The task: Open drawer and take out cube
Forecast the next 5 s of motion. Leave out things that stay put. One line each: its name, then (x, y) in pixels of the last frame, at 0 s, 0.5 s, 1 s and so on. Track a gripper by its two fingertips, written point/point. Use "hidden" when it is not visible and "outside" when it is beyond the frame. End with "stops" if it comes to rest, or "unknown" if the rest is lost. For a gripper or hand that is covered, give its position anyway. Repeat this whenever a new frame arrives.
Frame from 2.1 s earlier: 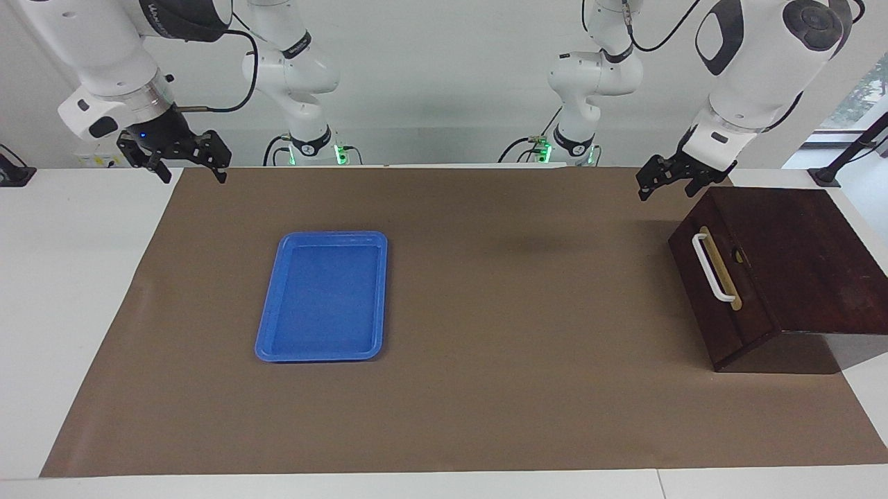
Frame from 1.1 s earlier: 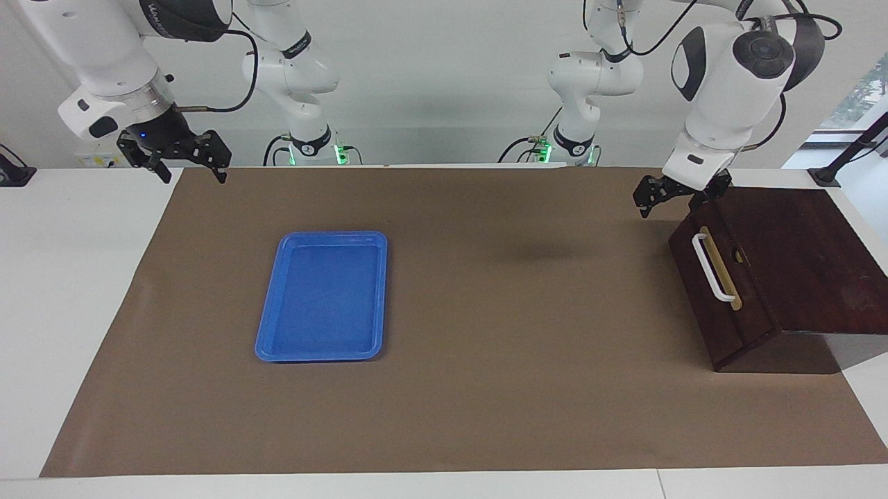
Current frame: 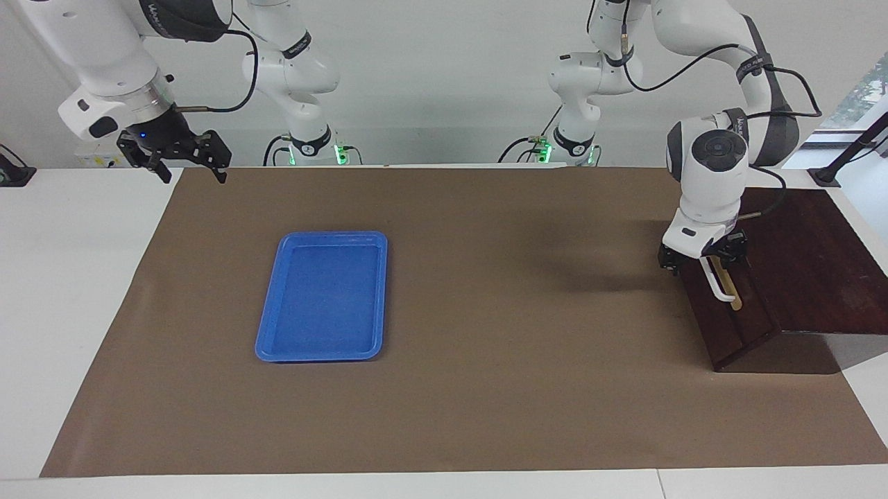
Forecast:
yellow cube: hidden hidden (729, 262) (701, 261) (692, 261) stops
wooden drawer with white handle: (769, 272) (767, 272) (751, 272) (719, 270) (712, 270) stops
robot's left gripper: (680, 274)/(726, 267) (669, 278)/(713, 272) (649, 278)/(693, 275) (619, 275)/(663, 273) (613, 271)/(656, 268) (609, 250)/(655, 245) (676, 241)/(710, 221) (731, 247)/(728, 211) (729, 263)/(710, 228) (723, 269)/(700, 235) (711, 270)/(690, 237)

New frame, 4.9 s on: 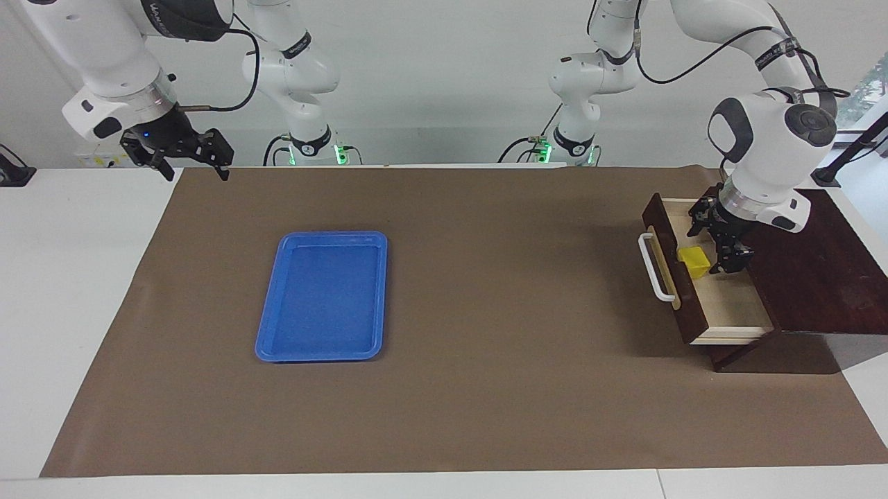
yellow cube: (692, 261) (692, 258) (706, 248) (670, 241) (534, 237) (504, 240) stops
robot's left gripper: (712, 270)/(691, 237) (705, 266)/(692, 246) (721, 262)/(706, 242) (649, 247)/(638, 225) (515, 242)/(511, 221) (517, 249)/(511, 228) stops
robot's right gripper: (173, 177)/(224, 176) (173, 177)/(224, 176) (175, 177)/(226, 176) (193, 178)/(239, 180) (262, 187)/(293, 200) (353, 216)/(370, 243) (421, 225)/(432, 256) (462, 233)/(472, 266) (481, 232)/(491, 267) (492, 225)/(505, 259) (496, 235)/(505, 258)

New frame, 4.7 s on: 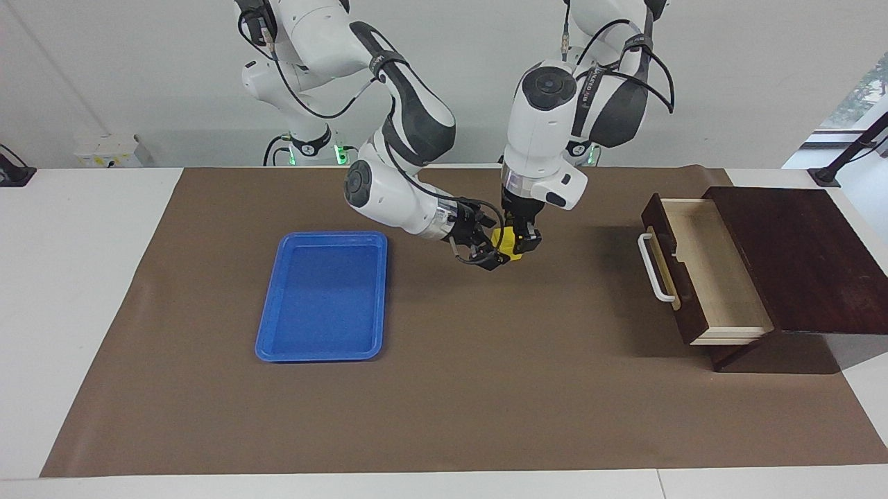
yellow cube: (506, 244) (505, 243) (504, 242) (502, 241) (471, 250) (392, 284) (355, 283) (324, 283) stops
wooden drawer with white handle: (712, 270) (712, 270) (712, 270) (712, 270) (712, 270) (716, 270) (745, 271) (769, 272) stops
robot's left gripper: (519, 252)/(511, 232) (517, 250)/(509, 230) (518, 250)/(509, 230) (554, 267)/(538, 232) (614, 265)/(603, 231) (662, 265)/(654, 230) (709, 267)/(702, 232) (728, 268)/(720, 232) (678, 265)/(666, 230) (606, 217)/(630, 190) (652, 181)/(696, 170)
robot's right gripper: (493, 225)/(506, 259) (497, 237)/(504, 257) (497, 237)/(504, 257) (493, 236)/(500, 256) (455, 251)/(460, 274) (381, 282)/(383, 305) (341, 283)/(342, 304) (322, 278)/(322, 297) (322, 276)/(321, 295) (323, 270)/(323, 295) (318, 261)/(318, 293)

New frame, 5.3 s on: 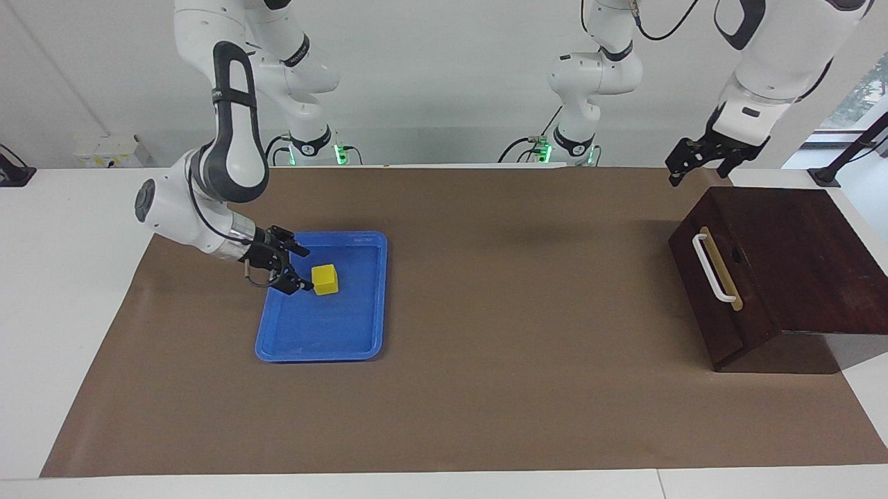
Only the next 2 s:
robot's left gripper: (689, 188)/(733, 180) (665, 195)/(708, 190) (660, 184)/(705, 180) stops
robot's right gripper: (296, 249)/(304, 278) (235, 231)/(269, 244) (182, 176)/(232, 175) (189, 175)/(237, 175) (174, 184)/(224, 185)

